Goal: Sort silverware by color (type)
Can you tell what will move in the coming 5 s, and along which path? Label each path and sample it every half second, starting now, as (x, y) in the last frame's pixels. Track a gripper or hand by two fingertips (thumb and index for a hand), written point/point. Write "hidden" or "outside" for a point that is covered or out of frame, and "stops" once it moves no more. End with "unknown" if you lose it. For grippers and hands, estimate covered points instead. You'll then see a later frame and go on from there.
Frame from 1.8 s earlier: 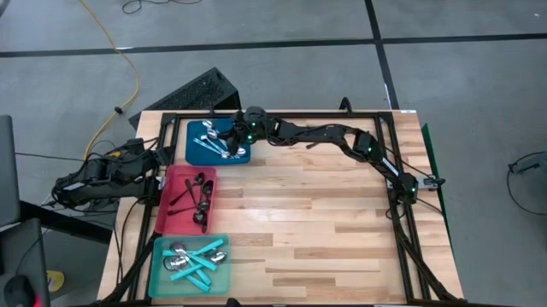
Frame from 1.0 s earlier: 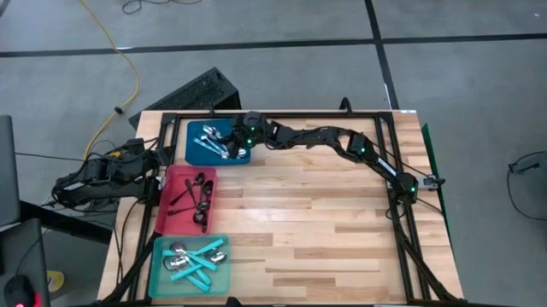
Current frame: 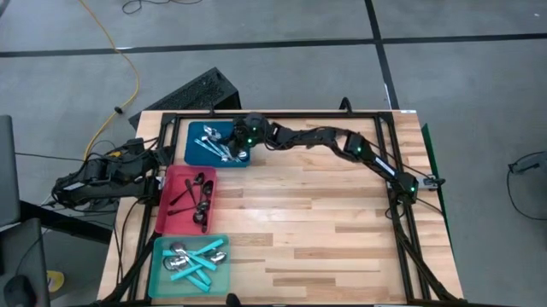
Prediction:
silver spoon with blue patterned handle: (220, 139) (210, 133) (210, 133) (216, 135) (220, 133) (223, 134) stops
robot's right gripper: (217, 141)/(217, 140) (207, 129)/(207, 129) (208, 138)/(208, 137) (216, 133)/(216, 132) (221, 130)/(221, 129) (223, 129)/(224, 128) (225, 132)/(225, 132) stops

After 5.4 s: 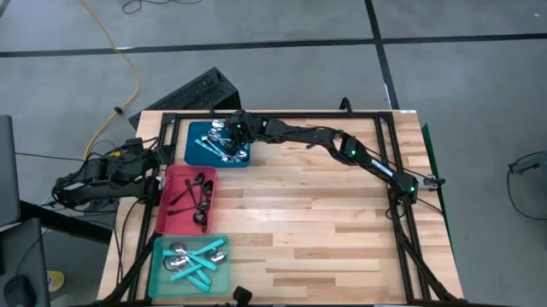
robot's right gripper: (228, 134)/(229, 134) (225, 138)/(225, 137) (223, 146)/(223, 145) (225, 146)/(225, 145) (225, 147)/(226, 145) (224, 147)/(225, 145) (221, 153)/(225, 145) (223, 131)/(228, 124) (264, 120)/(268, 116) (274, 146)/(275, 144) (242, 141)/(243, 139)

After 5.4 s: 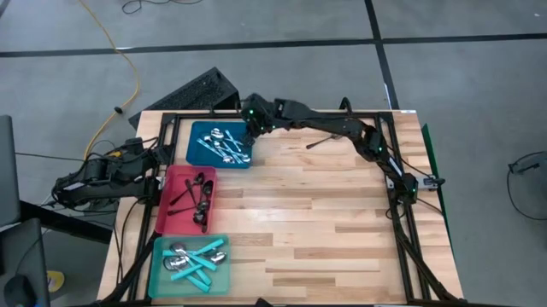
robot's left gripper: (168, 146)/(174, 145) (169, 147)/(175, 146) (169, 147)/(175, 146) (184, 162)/(188, 168) (187, 176)/(189, 183) (179, 155)/(185, 158) (180, 156)/(185, 159) (183, 153)/(187, 155) (181, 141)/(184, 143) (177, 136)/(181, 138) (177, 137)/(181, 139)
robot's right gripper: (247, 129)/(248, 128) (252, 123)/(253, 122) (252, 123)/(253, 121) (250, 127)/(251, 125) (255, 150)/(256, 147) (251, 162)/(252, 160) (258, 159)/(259, 157) (290, 157)/(291, 154) (314, 139)/(315, 136) (326, 159)/(329, 152) (329, 155)/(330, 145)

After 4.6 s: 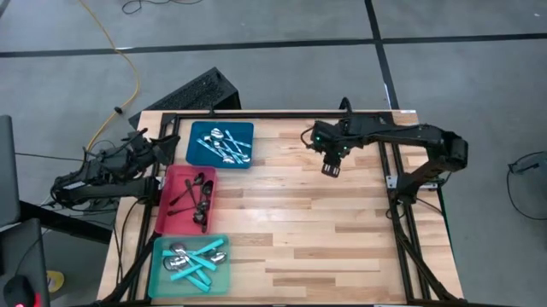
human hand: outside outside (358, 305)/(362, 300) (358, 305)/(361, 297) (357, 305)/(360, 296) (356, 305)/(359, 298) outside outside outside (355, 304)/(359, 293) (353, 301)/(357, 289)
robot's right gripper: (328, 161)/(331, 152) (329, 154)/(329, 144) (324, 148)/(323, 139) (329, 148)/(328, 140) (328, 152)/(326, 144) (327, 149)/(327, 147) (325, 150)/(325, 150) (317, 152)/(317, 152) (318, 146)/(319, 142) (323, 144)/(322, 132) (324, 149)/(323, 138)

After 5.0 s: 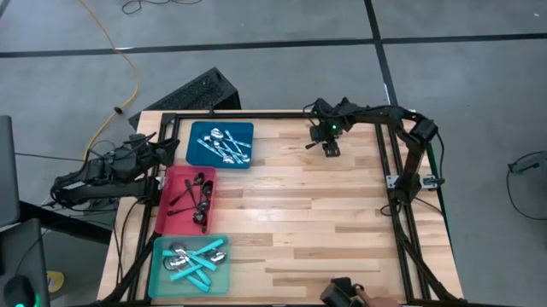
black spoon: (325, 139) (327, 145) (327, 148) (303, 152) (273, 162) (241, 173) (209, 185) (191, 200) (194, 207) (197, 206) (194, 211)
robot's right gripper: (324, 149)/(323, 138) (327, 147)/(326, 145) (322, 150)/(322, 150) (299, 151)/(299, 151) (265, 161)/(265, 161) (244, 163)/(244, 163) (205, 179)/(205, 179) (184, 201)/(184, 201) (190, 207)/(190, 207) (195, 207)/(195, 207) (200, 208)/(197, 206)

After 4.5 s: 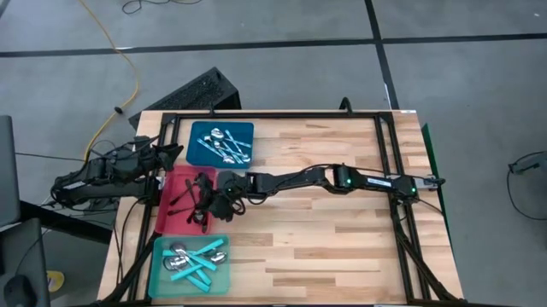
black spoon: (197, 206) (194, 211) (183, 211) (178, 211) stops
robot's left gripper: (178, 145)/(183, 147) (178, 145)/(183, 147) (178, 145)/(183, 146) (180, 141)/(183, 143) (180, 139)/(182, 141) (176, 137)/(178, 140) (166, 132)/(168, 136) (175, 138)/(177, 142) (194, 150)/(194, 156) (210, 164)/(210, 170) (212, 166)/(212, 172)
robot's right gripper: (195, 207)/(195, 207) (200, 208)/(197, 206) (192, 196)/(190, 192) (214, 158)/(213, 151) (300, 135)/(300, 127) (352, 130)/(353, 123) (368, 138)/(368, 133) (377, 146)/(377, 142) (362, 160)/(362, 155) (352, 166)/(352, 162) (347, 158)/(349, 154)

